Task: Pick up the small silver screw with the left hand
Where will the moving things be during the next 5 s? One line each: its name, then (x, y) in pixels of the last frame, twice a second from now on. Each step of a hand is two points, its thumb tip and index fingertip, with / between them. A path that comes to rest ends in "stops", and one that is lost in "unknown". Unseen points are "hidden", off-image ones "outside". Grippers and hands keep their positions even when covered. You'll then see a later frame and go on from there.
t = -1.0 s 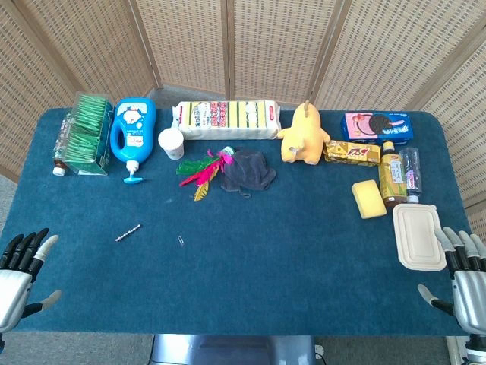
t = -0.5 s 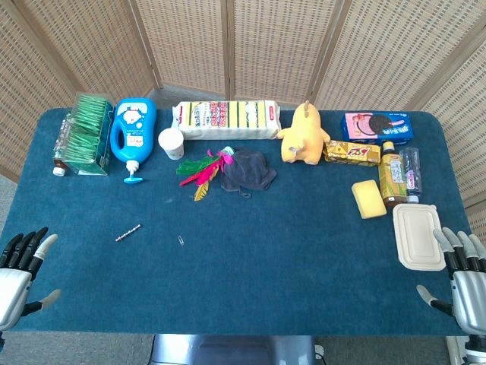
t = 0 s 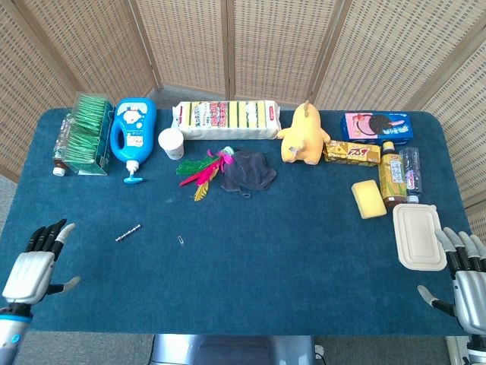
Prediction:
left robot hand: (78, 279)/(74, 225) (103, 257)/(97, 207) (114, 243)/(109, 195) (119, 243)/(115, 198) (119, 239)/(115, 192) (117, 229)/(114, 188) (116, 236)/(116, 211) (120, 234)/(121, 219) (121, 235)/(121, 224) stops

